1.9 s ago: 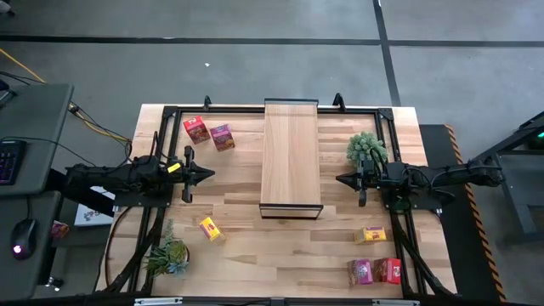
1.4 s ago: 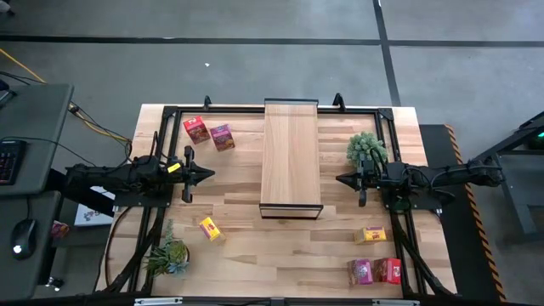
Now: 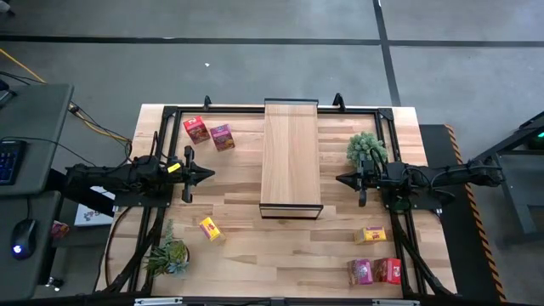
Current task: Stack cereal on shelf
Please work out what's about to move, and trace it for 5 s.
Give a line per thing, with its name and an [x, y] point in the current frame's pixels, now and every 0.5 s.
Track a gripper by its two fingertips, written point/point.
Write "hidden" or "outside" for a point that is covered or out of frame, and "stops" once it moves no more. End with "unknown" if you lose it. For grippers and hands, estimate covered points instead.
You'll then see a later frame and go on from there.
robot's right gripper: [336, 178]/[336, 178] [336, 178]/[336, 178] [336, 178]/[336, 178] [336, 178]/[336, 178] [338, 169]/[338, 169] [338, 169]/[337, 164] [350, 211]/[356, 202] [367, 247]/[373, 236] [375, 246]/[379, 234] [371, 236]/[374, 221] [376, 242]/[381, 225]

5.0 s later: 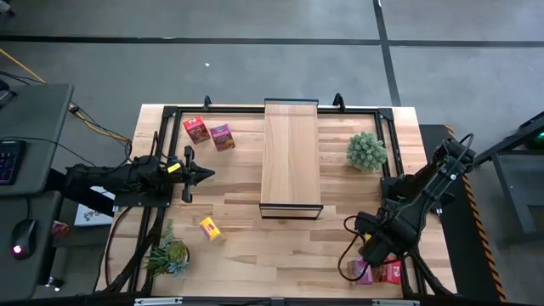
yellow cereal box: [371, 235] hidden hidden hidden hidden hidden hidden hidden [323, 147] [316, 118] [312, 109]
robot's right gripper: [376, 242]/[381, 225] [373, 240]/[372, 221] [375, 240]/[374, 221] [376, 237]/[376, 219] [375, 243]/[376, 225] [376, 240]/[376, 222] [376, 238]/[376, 227] [363, 225]/[364, 216] [313, 140]/[318, 132] [307, 116]/[314, 112] [309, 113]/[316, 111]

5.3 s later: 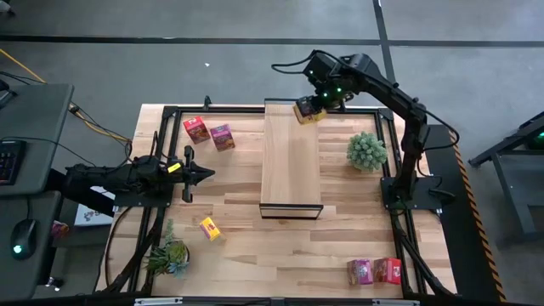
robot's right gripper: [310, 112]/[317, 110] [311, 115]/[318, 113] [314, 119]/[320, 117] [313, 116]/[321, 112] [305, 113]/[317, 107] [303, 115]/[314, 110] [310, 115]/[322, 109] [322, 111]/[333, 102] [342, 141]/[350, 132] [339, 144]/[340, 130] [323, 161]/[322, 147]

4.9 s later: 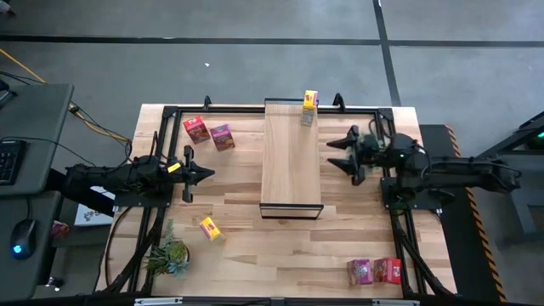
yellow cereal box: [212, 230] [212, 230] [212, 230] [212, 230] [212, 230] [212, 230] [215, 230] [239, 166] [271, 114] [281, 106] [283, 105]
robot's left gripper: [215, 172]/[215, 172] [210, 164]/[209, 169] [232, 192]/[224, 211] [225, 230]/[213, 248] [219, 226]/[207, 241] [221, 224]/[210, 237] [221, 228]/[215, 235] [236, 159]/[236, 168] [270, 100]/[272, 108] [280, 103]/[282, 110] [282, 95]/[285, 104]
robot's right gripper: [327, 159]/[326, 145] [317, 160]/[316, 147] stops

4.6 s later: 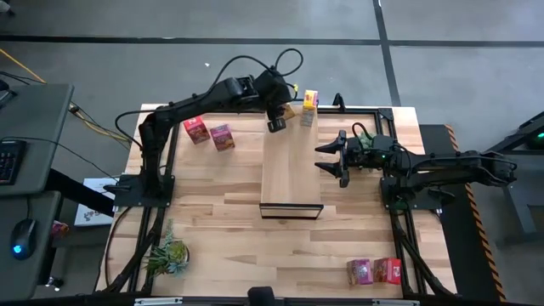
robot's left gripper: [280, 101]/[282, 108] [282, 94]/[286, 104] [282, 90]/[286, 103] [263, 82]/[266, 88] [259, 98]/[260, 98] [271, 105]/[271, 105] [277, 114]/[277, 114] [278, 113]/[278, 113] [276, 110]/[276, 110] [278, 111]/[278, 111] [281, 116]/[281, 116]
robot's right gripper: [315, 163]/[315, 150] [315, 163]/[315, 150] [315, 163]/[315, 150] [315, 164]/[315, 151] [315, 162]/[315, 149] [315, 162]/[315, 149] [315, 162]/[315, 149] [315, 153]/[317, 141] [327, 121]/[331, 118] [313, 115]/[313, 115] [312, 116]/[312, 116]

